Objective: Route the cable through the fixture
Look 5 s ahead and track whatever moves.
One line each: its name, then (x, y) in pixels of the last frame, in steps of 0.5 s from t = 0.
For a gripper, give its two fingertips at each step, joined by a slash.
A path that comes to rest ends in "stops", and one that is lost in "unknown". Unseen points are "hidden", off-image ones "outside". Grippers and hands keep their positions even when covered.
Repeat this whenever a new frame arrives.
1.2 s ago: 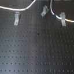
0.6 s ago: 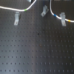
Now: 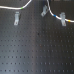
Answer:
white cable with colored bands: (36, 10) (36, 10) (36, 10) (36, 10) (36, 9) (36, 9) (37, 9) (37, 10) (38, 10) stops

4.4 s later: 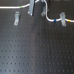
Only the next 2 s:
robot gripper: (42, 2)/(43, 1) (42, 3)/(43, 2) (41, 4)/(42, 3) (41, 5)/(43, 4) (41, 7)/(43, 6)

